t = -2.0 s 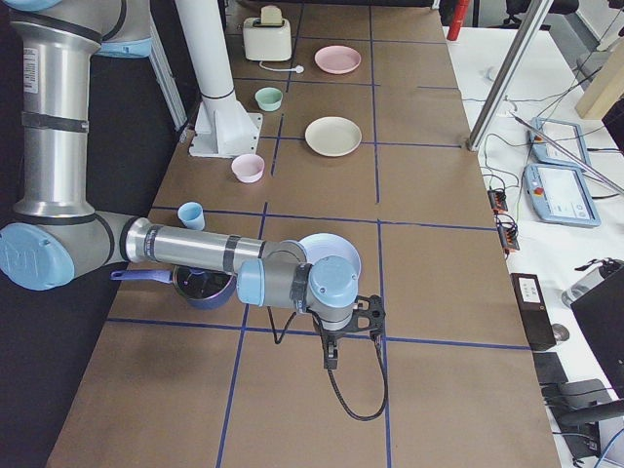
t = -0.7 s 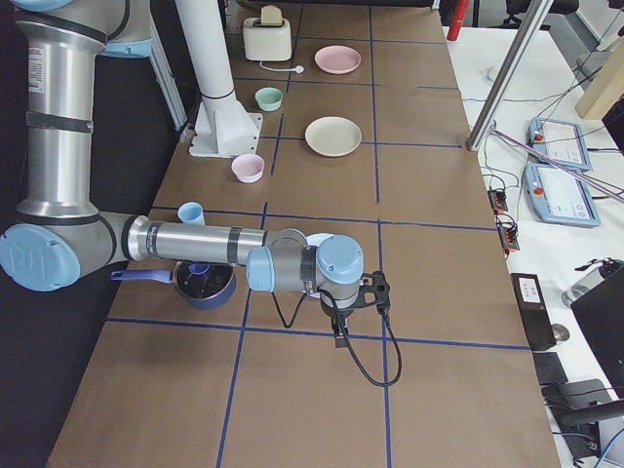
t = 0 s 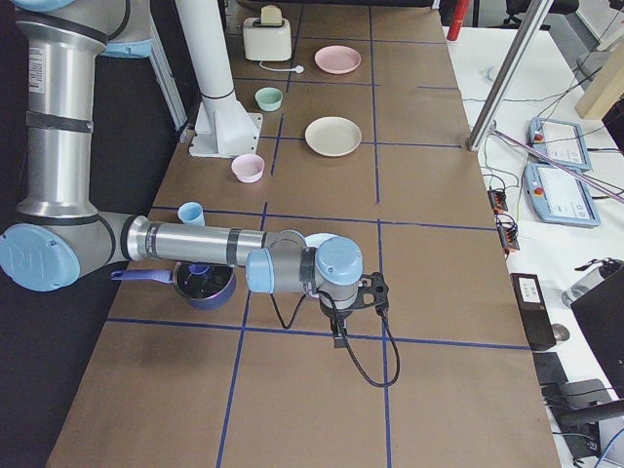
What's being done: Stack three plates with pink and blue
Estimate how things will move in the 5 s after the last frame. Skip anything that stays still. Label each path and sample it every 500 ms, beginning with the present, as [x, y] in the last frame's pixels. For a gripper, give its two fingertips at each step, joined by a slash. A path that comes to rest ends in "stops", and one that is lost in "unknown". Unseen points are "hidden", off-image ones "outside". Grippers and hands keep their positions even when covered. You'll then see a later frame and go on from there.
pink plate: [337, 59] [337, 59] [337, 59] [341, 60] [348, 60] [356, 60] [348, 85] [339, 112] [332, 130] stops
robot's left gripper: outside/[354, 4] [350, 27]/[347, 34] [344, 48]/[343, 55] [341, 54]/[340, 57] [337, 56]/[337, 56] [354, 54]/[354, 54] [362, 74]/[362, 74] [342, 106]/[342, 106] [328, 118]/[328, 118] [335, 102]/[336, 109] [357, 61]/[354, 69]

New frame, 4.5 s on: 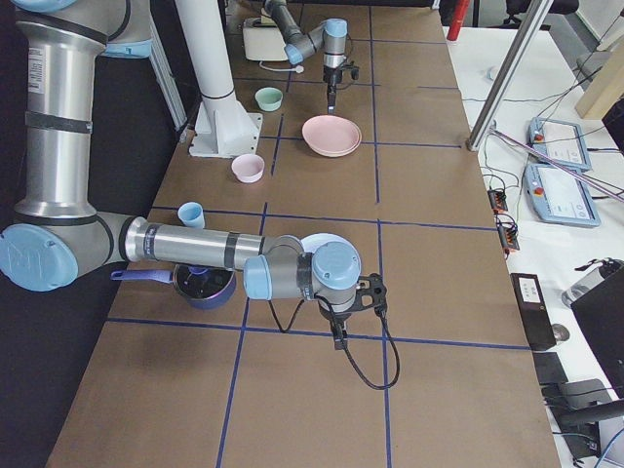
light blue plate: [325, 261] [325, 261] [325, 261] [325, 261] [325, 261] [325, 261] [325, 259] [326, 258] [330, 244] [334, 209] [346, 158]
robot's left gripper: [337, 100]/[337, 107] [358, 59]/[354, 67] [363, 17]/[358, 24] [350, 5]/[345, 12] [346, 3]/[342, 10] stops
robot's right gripper: [335, 305]/[340, 339] [334, 301]/[339, 336] [335, 291]/[338, 325] [326, 292]/[325, 324] [321, 286]/[319, 316] [322, 282]/[321, 310] [330, 281]/[329, 305] [329, 291]/[329, 293] [329, 281]/[329, 283] [341, 240]/[341, 241] [356, 175]/[356, 176]

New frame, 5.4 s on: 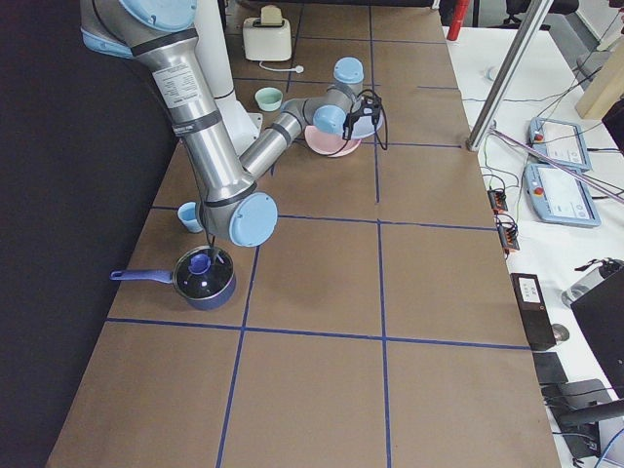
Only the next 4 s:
light blue plate: [355, 120] [345, 126] [336, 132] stops
robot's right gripper: [349, 139]/[349, 140] [334, 133]/[334, 133] [332, 132]/[331, 141] [348, 135]/[347, 154] [373, 196]/[380, 218] [350, 273]/[360, 303] [325, 307]/[330, 342] stops

